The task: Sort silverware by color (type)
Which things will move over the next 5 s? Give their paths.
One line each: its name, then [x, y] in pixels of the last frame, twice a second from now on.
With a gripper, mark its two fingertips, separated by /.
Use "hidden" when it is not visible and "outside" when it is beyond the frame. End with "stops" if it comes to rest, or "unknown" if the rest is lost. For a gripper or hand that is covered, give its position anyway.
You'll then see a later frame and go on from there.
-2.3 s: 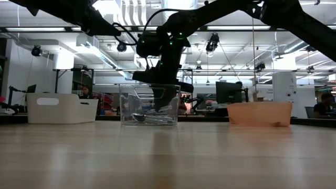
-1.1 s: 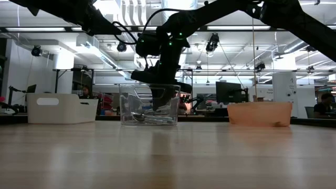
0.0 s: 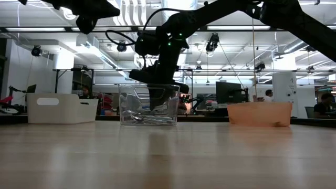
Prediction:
robot's left gripper: [119, 14]/[119, 14] outside [110, 3]/[110, 3] [108, 16]/[108, 16] [111, 25]/[111, 25] [113, 45]/[113, 45] [89, 69]/[89, 69] [77, 89]/[77, 89] [73, 101]/[73, 101] [74, 99]/[74, 99] [76, 89]/[76, 89]
robot's right gripper: [153, 110]/[155, 110] [152, 109]/[156, 110] [149, 101]/[155, 103] [158, 77]/[161, 79] [182, 68]/[184, 69] [188, 66]/[190, 67] [191, 74]/[193, 74] [193, 77]/[195, 76] [196, 78]/[198, 78] [213, 88]/[216, 88] [245, 108]/[245, 108]

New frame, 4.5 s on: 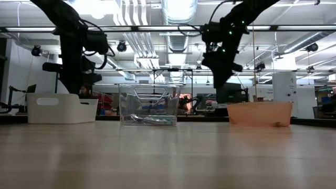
robot's left gripper: [74, 99]/[74, 99] [76, 89]/[76, 89] [78, 83]/[78, 83] [80, 82]/[80, 82] [80, 82]/[80, 82] [80, 82]/[80, 82] [80, 82]/[80, 82] [80, 82]/[80, 82] [83, 81]/[83, 81] [95, 69]/[95, 69] [100, 63]/[100, 63]
robot's right gripper: [213, 88]/[216, 88] [245, 108]/[245, 108] [248, 117]/[248, 117] [246, 119]/[246, 119] [246, 121]/[246, 121] [250, 121]/[250, 121] [252, 111]/[252, 111] [250, 111]/[252, 111] [248, 96]/[249, 96] [268, 88]/[268, 88] [284, 105]/[284, 105]

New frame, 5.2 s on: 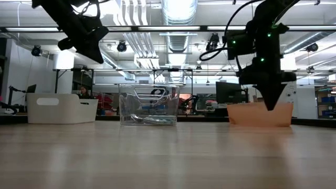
robot's left gripper: [101, 63]/[101, 63] [103, 61]/[103, 61] [105, 54]/[105, 54] [90, 38]/[90, 38] [79, 27]/[79, 27] [82, 47]/[82, 47] [84, 51]/[84, 51] [84, 53]/[84, 53] stops
robot's right gripper: [274, 110]/[274, 110] [254, 110]/[254, 110] [223, 90]/[223, 90] [213, 75]/[213, 75] [205, 70]/[205, 70] [216, 67]/[216, 67] [235, 71]/[235, 71] [235, 77]/[235, 77] [244, 71]/[244, 71] [256, 72]/[256, 72] [262, 53]/[262, 53]

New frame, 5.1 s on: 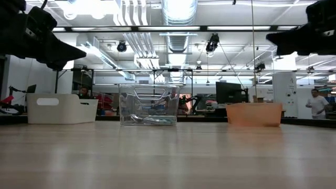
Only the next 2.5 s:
robot's right gripper: [264, 50]/[264, 50] [270, 43]/[270, 43] stops

